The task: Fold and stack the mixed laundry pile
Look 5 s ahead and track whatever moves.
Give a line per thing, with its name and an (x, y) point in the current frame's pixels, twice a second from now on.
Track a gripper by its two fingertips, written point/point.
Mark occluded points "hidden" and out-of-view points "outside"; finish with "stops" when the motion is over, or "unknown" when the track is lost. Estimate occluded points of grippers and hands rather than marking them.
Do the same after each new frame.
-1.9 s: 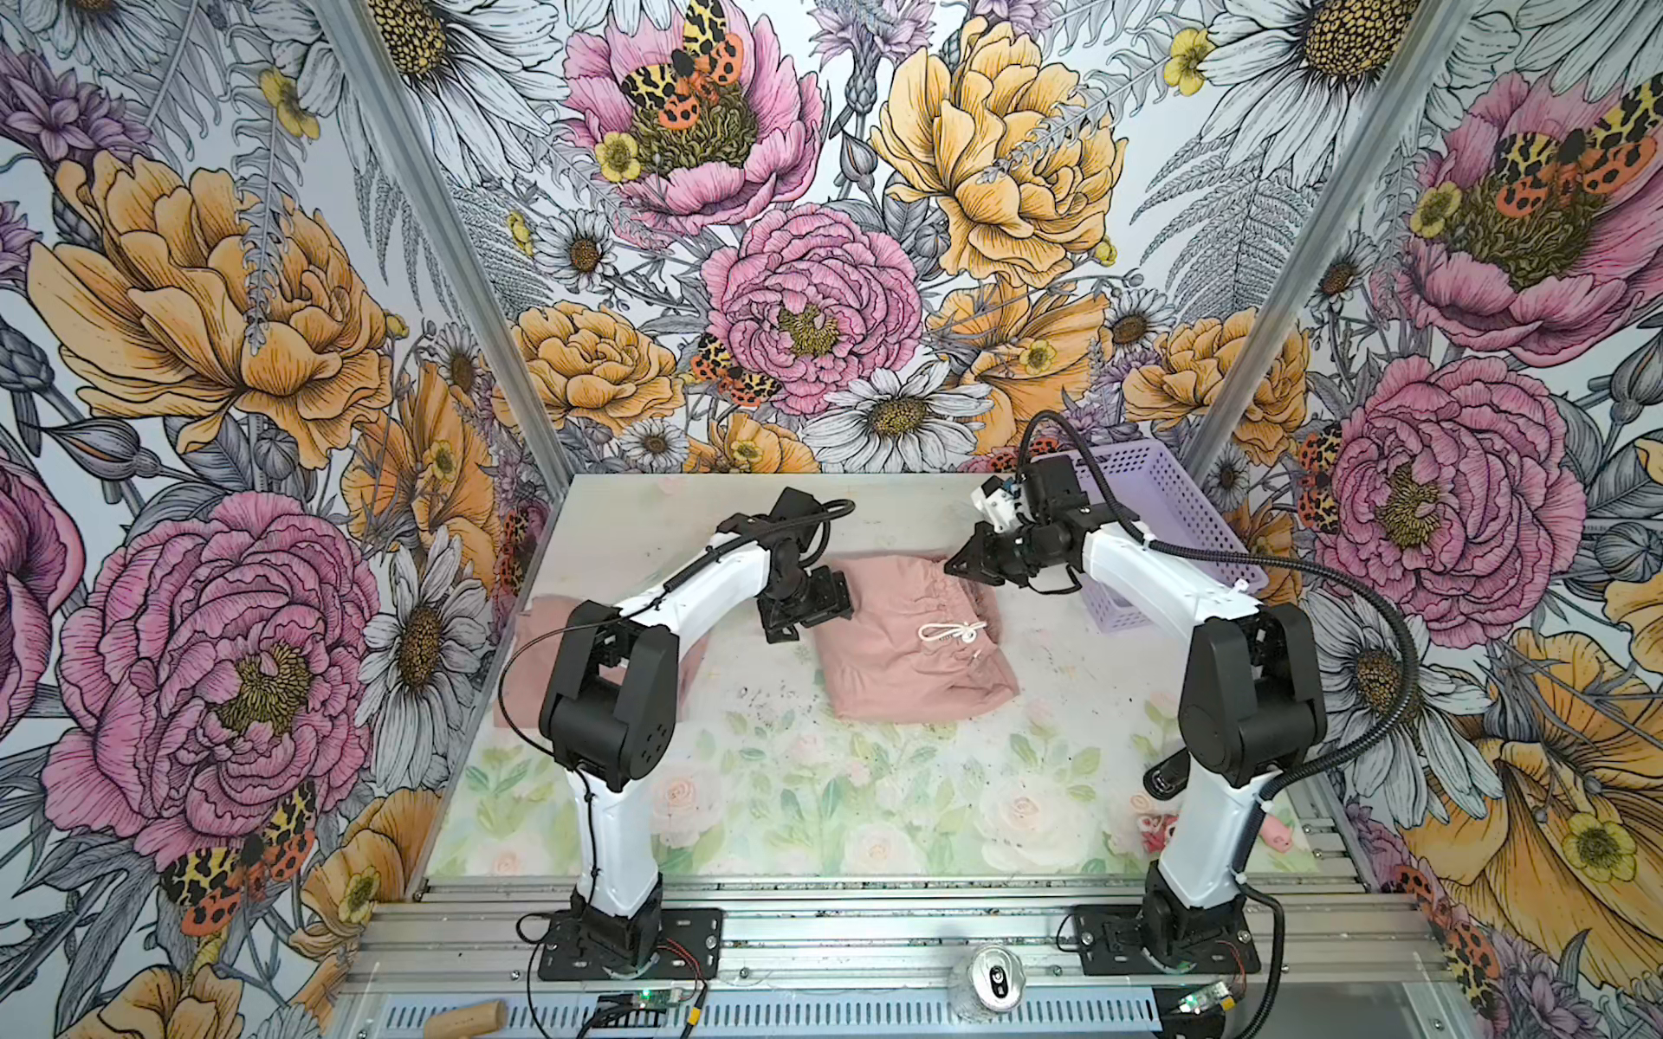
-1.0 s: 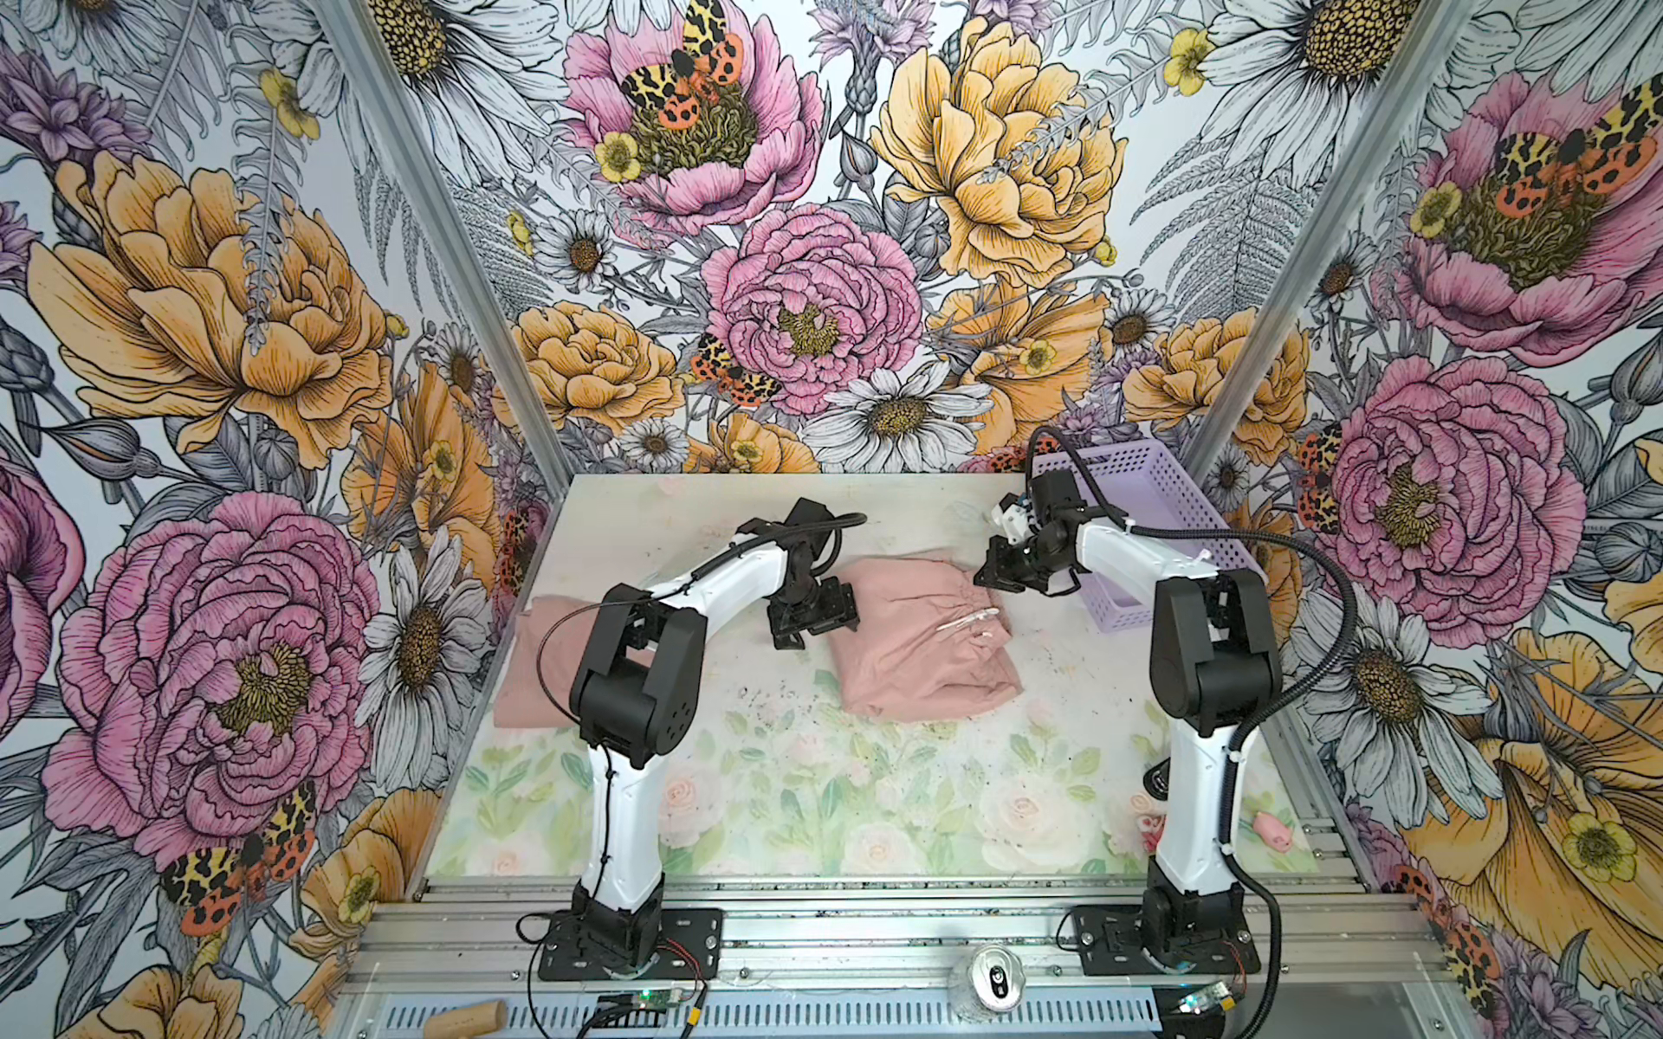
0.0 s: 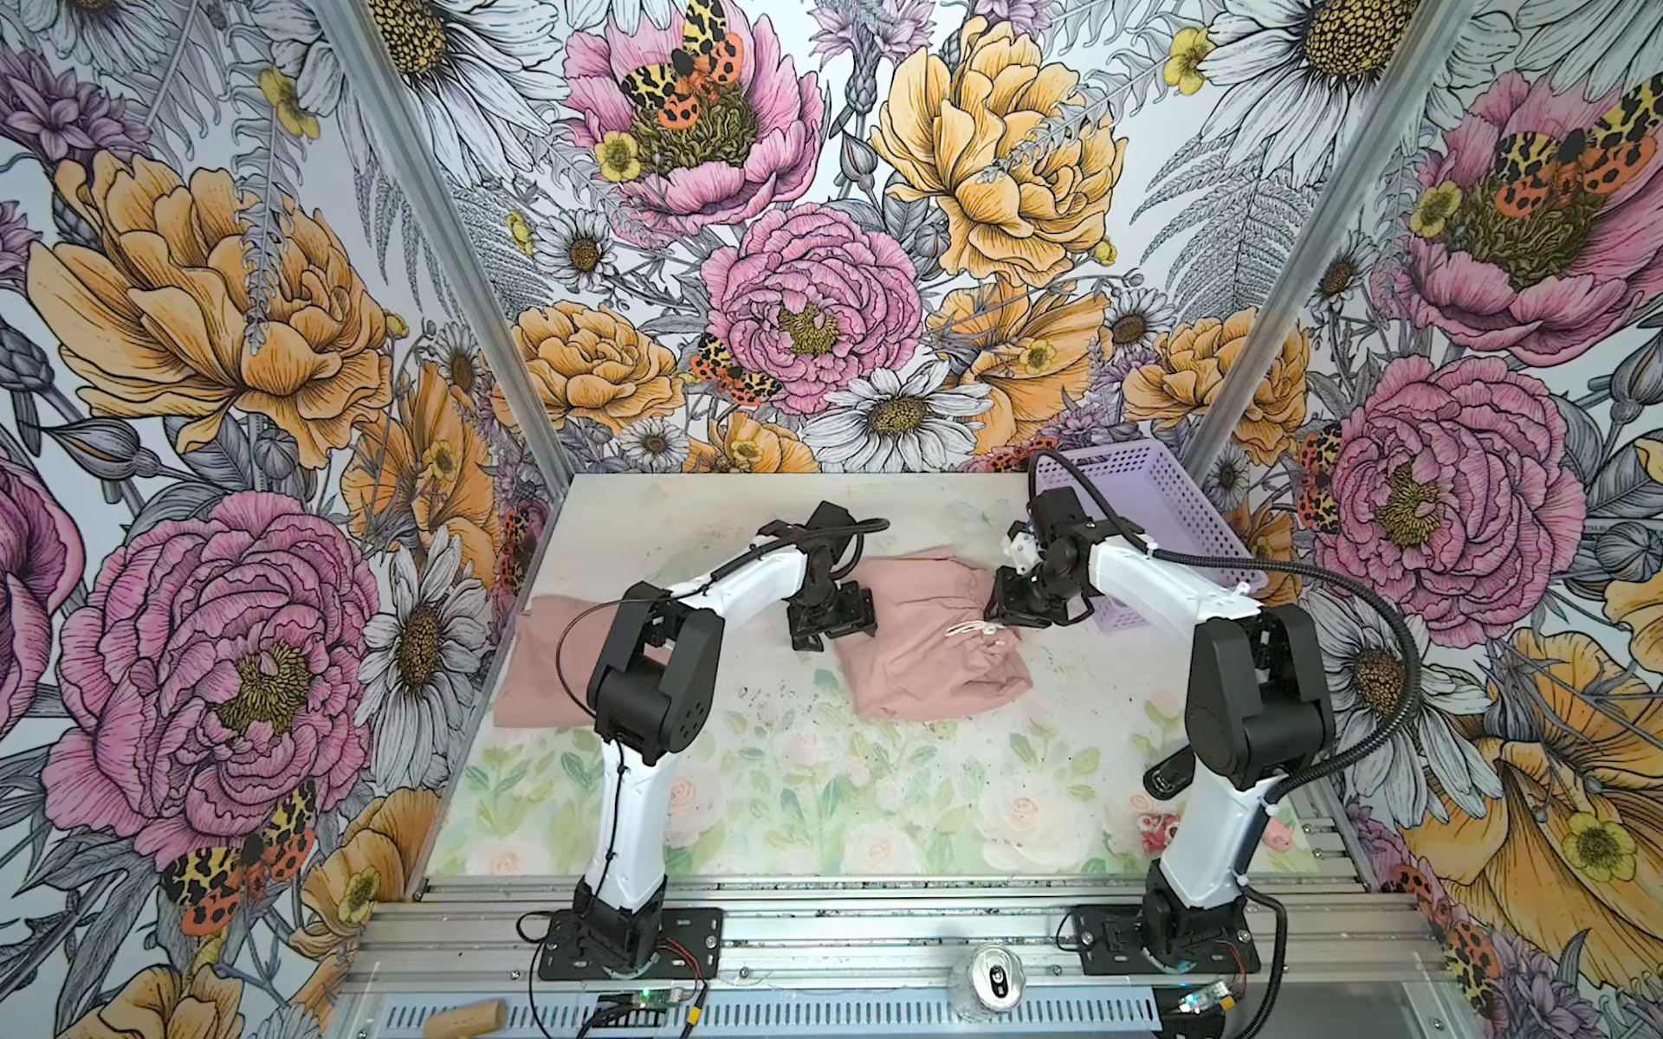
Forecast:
left gripper: (819, 649)/(873, 634) (826, 655)/(878, 639) (831, 657)/(883, 642) (837, 662)/(889, 649) (838, 662)/(890, 649) (839, 662)/(891, 649) (841, 664)/(894, 651) (842, 665)/(897, 652) (857, 610)/(910, 603) (867, 584)/(919, 584) (844, 620)/(892, 623)
right gripper: (985, 618)/(990, 605) (1006, 634)/(1003, 610) (1006, 603)/(1011, 590) (982, 618)/(987, 610) (995, 614)/(999, 606) (1008, 610)/(1011, 602) (1018, 598)/(1021, 591) (1014, 592)/(1017, 582) (1019, 586)/(1024, 577) (1019, 596)/(1024, 587) (988, 585)/(994, 576)

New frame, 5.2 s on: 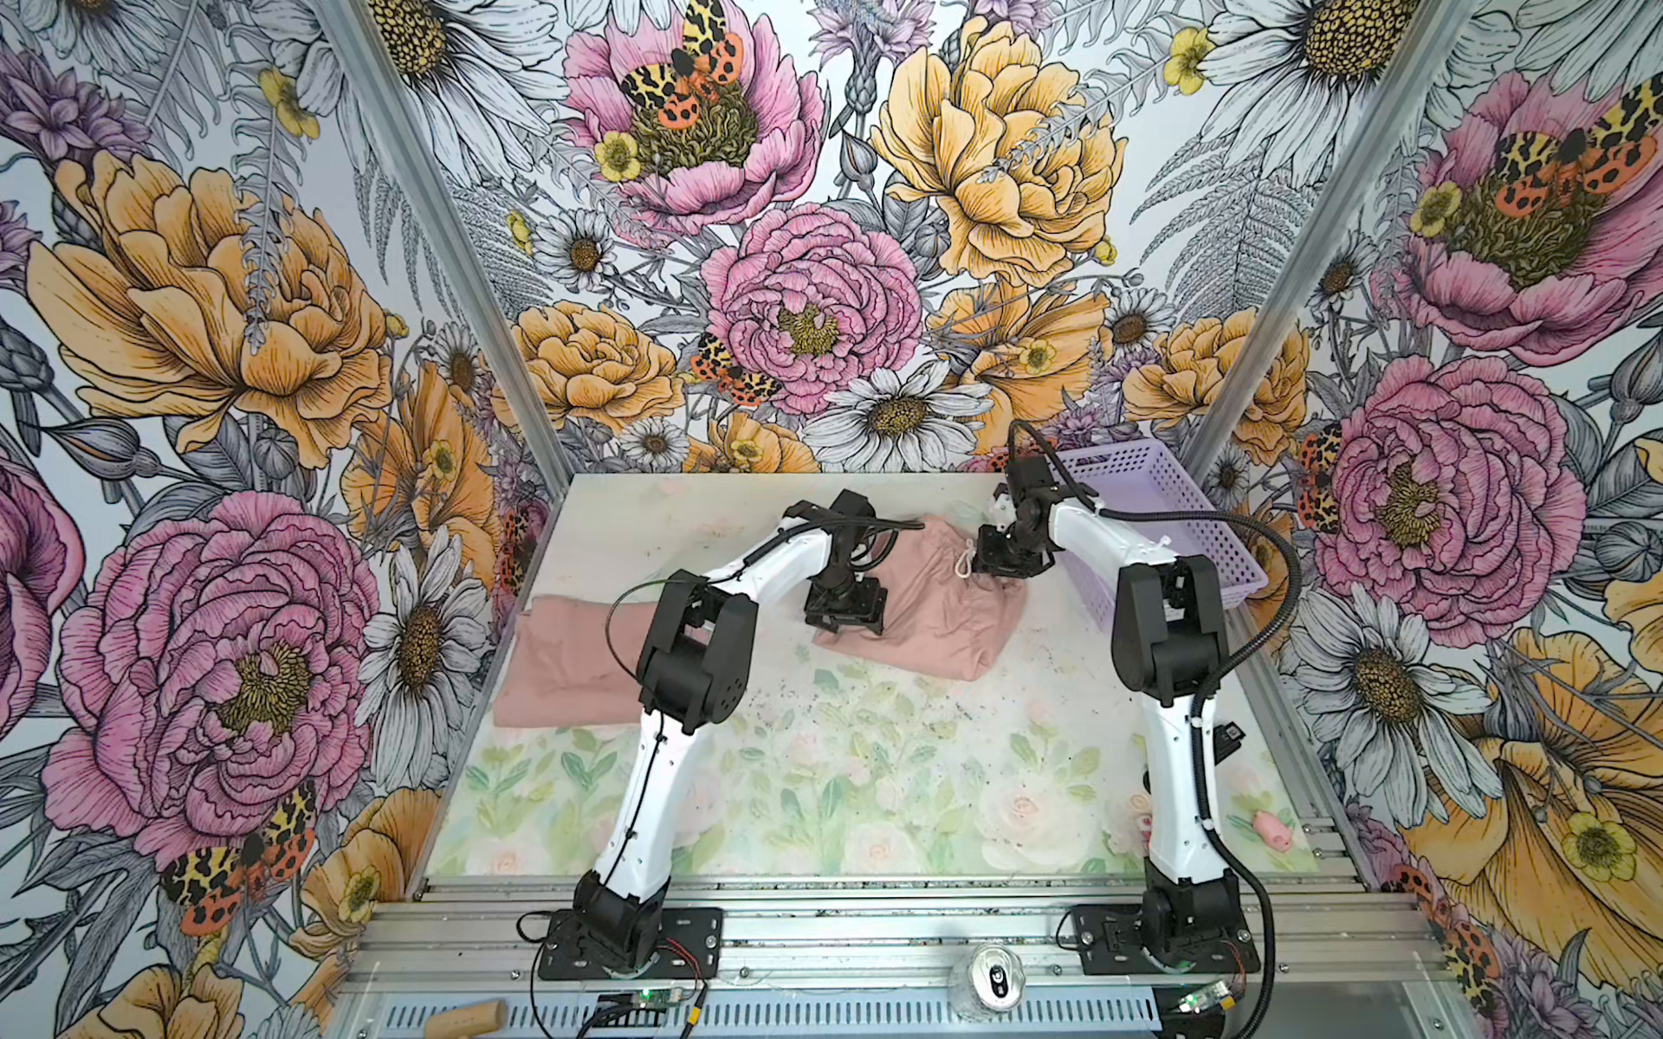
pink shorts with white drawstring: (928, 600) (894, 612) (889, 616) (889, 616) (889, 616) (889, 616) (889, 616) (889, 616) (887, 614) (884, 611) (848, 616)
left gripper: (831, 631)/(878, 634) (815, 651)/(869, 648) (821, 601)/(871, 593) (811, 607)/(854, 600) (801, 591)/(852, 585) (812, 594)/(811, 570) (834, 601)/(822, 577) (843, 613)/(830, 590) (842, 614)/(831, 595) (830, 615)/(824, 607) (795, 615)/(790, 607)
right gripper: (974, 569)/(980, 561) (931, 566)/(936, 559) (954, 596)/(958, 573) (968, 651)/(971, 625) (964, 645)/(974, 619) (962, 596)/(970, 570) (951, 600)/(961, 574) (947, 605)/(958, 580) (944, 607)/(953, 588) (941, 610)/(946, 602) (907, 616)/(912, 608)

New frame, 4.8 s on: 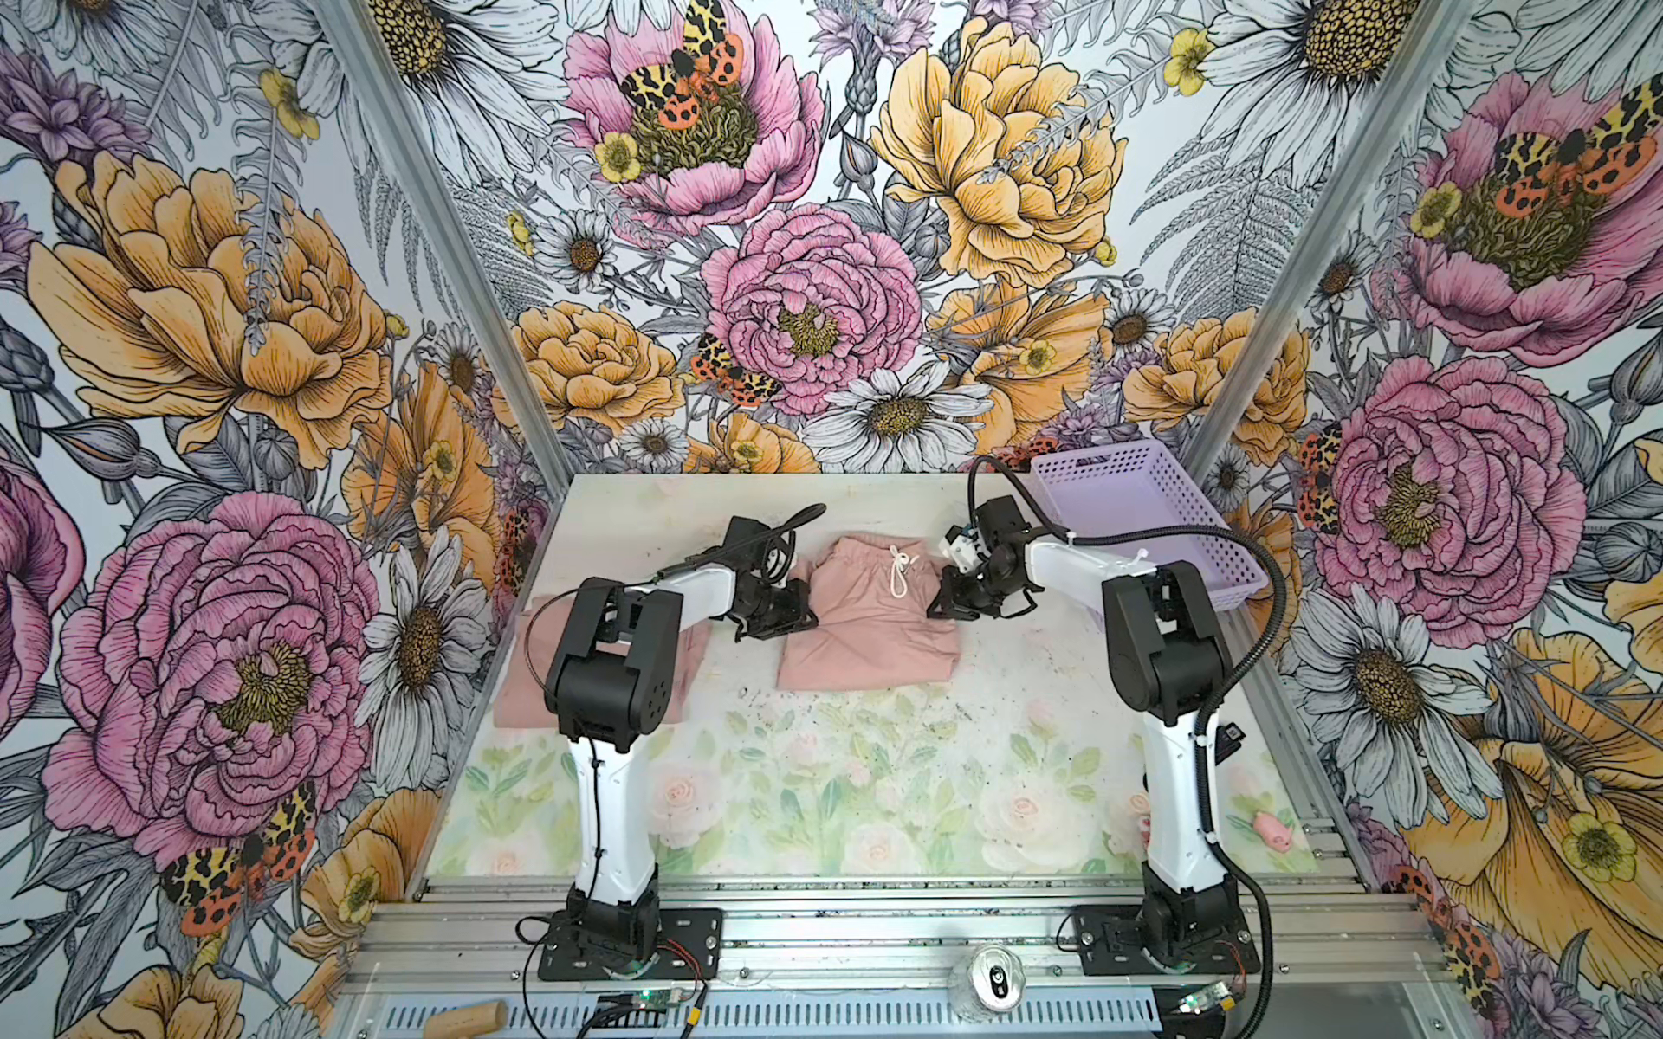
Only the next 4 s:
pink shorts with white drawstring: (870, 616) (803, 616) (696, 613) (614, 643) (603, 652) stops
left gripper: (816, 621)/(811, 613) (754, 603)/(748, 595) (644, 605)/(642, 595) (564, 620)/(561, 610) (549, 630)/(544, 617) (558, 617)/(543, 591) (671, 603)/(662, 573) (702, 627)/(696, 598) (690, 640)/(682, 614)
right gripper: (928, 613)/(933, 605) (865, 621)/(870, 613) (754, 595)/(759, 587) (681, 633)/(686, 625) (669, 639)/(675, 630) (721, 622)/(733, 598) (859, 595)/(854, 574) (990, 594)/(988, 563) (1060, 630)/(1062, 601)

